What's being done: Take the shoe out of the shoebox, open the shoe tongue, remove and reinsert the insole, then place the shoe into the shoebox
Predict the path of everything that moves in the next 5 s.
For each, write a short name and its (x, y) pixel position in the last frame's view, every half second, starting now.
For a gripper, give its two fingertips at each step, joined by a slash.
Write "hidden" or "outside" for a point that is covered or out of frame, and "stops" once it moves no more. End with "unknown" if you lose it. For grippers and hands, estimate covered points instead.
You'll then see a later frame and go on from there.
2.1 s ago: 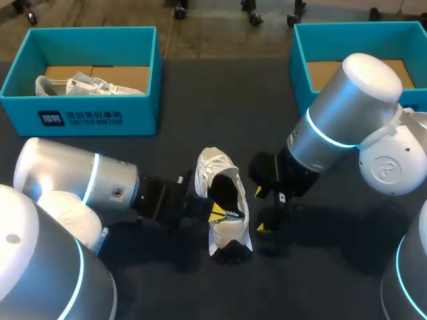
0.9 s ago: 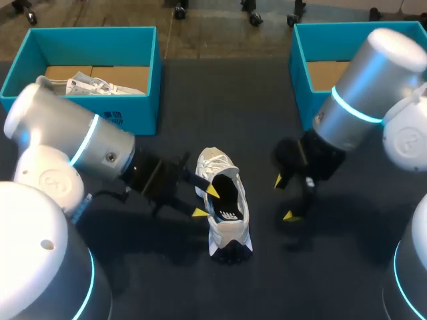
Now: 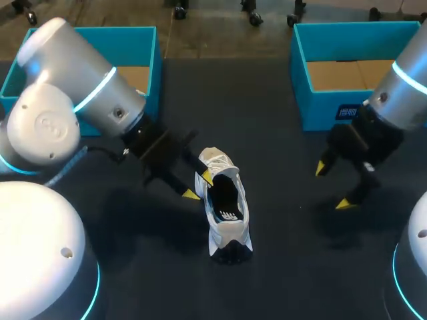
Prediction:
robot's left gripper: (210, 185)/(199, 196) (199, 180)/(199, 181) (198, 178)/(197, 178) (215, 194)/(215, 194) (220, 197)/(220, 197) (222, 205)/(221, 206) (226, 211)/(225, 211) (223, 225)/(223, 225) (225, 236)/(225, 236) (223, 229)/(223, 229) (228, 232)/(227, 232)
robot's right gripper: (343, 208)/(324, 178) (355, 202)/(334, 173) stops

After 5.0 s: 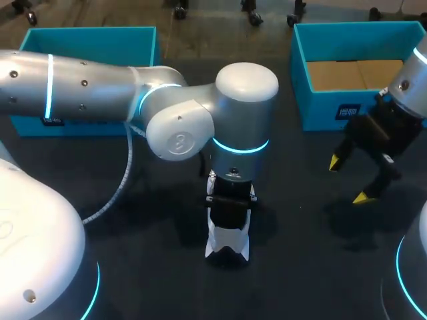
robot's left gripper: (228, 232)/(227, 232) (226, 228)/(225, 228) (224, 232)/(223, 232) (231, 232)/(230, 231) (228, 233)/(228, 233) (230, 221)/(229, 221) (232, 214)/(223, 213) (245, 214)/(210, 212) (245, 209)/(208, 207) (247, 186)/(210, 187) (243, 160)/(218, 162)

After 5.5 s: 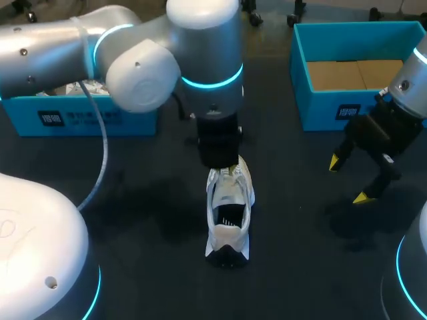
white sneaker: (230, 211) (230, 211) (230, 211) (230, 211) (230, 211) (230, 211) (230, 211) (230, 211) (230, 211) (230, 211) (230, 194)
robot's left gripper: (229, 172)/(220, 172) (231, 198)/(220, 197) (233, 203)/(218, 203) (239, 186)/(206, 194) (234, 188)/(197, 206) (230, 189)/(207, 216) (225, 206)/(219, 239) (227, 223)/(220, 256) (232, 234)/(228, 267) (228, 247)/(227, 258) (229, 242)/(229, 248)

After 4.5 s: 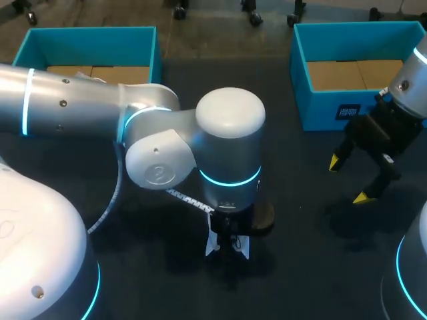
white sneaker: (230, 211) (230, 194) (219, 159) (194, 118) (166, 81) (139, 44) (100, 18) (72, 9) (63, 5) (63, 8) (66, 15)
robot's left gripper: (228, 247)/(227, 258) (229, 242)/(229, 248) (216, 200)/(217, 205) (185, 136)/(185, 140) (165, 98)/(164, 102) (128, 70)/(127, 74) (83, 40)/(81, 43) (51, 33)/(49, 36) (47, 29)/(45, 31) (30, 30)/(25, 33) (27, 27)/(21, 28)

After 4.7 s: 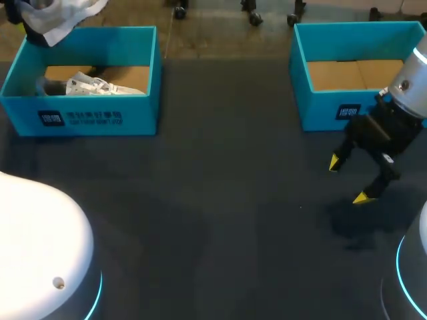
white sneaker: (65, 11) (67, 18) (68, 26) (71, 36) (74, 46) (75, 34) (78, 32) (81, 35) (85, 39) (86, 43) (90, 44)
robot's left gripper: (28, 29)/(23, 31) (17, 25)/(11, 26) (17, 29)/(11, 29) (20, 34)/(15, 33) (26, 44)/(20, 43) (30, 37)/(24, 36) (30, 30)/(25, 29) (35, 35)/(29, 34) (38, 39)/(32, 39) (38, 44)/(33, 43) (42, 44)/(37, 44)

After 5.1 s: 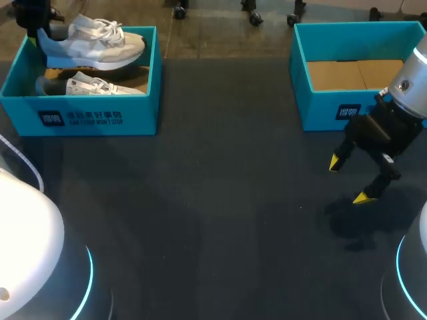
white sneaker: (91, 44) (97, 56) (98, 63) (98, 67) stops
robot's left gripper: (43, 46)/(38, 45) (50, 57)/(44, 57) (51, 64)/(46, 64) (52, 69)/(47, 68) (55, 71)/(48, 70) (66, 64)/(38, 61) (62, 54)/(32, 52) (52, 62)/(21, 59) (49, 69)/(16, 66) (53, 81)/(20, 78) (56, 87)/(24, 86)

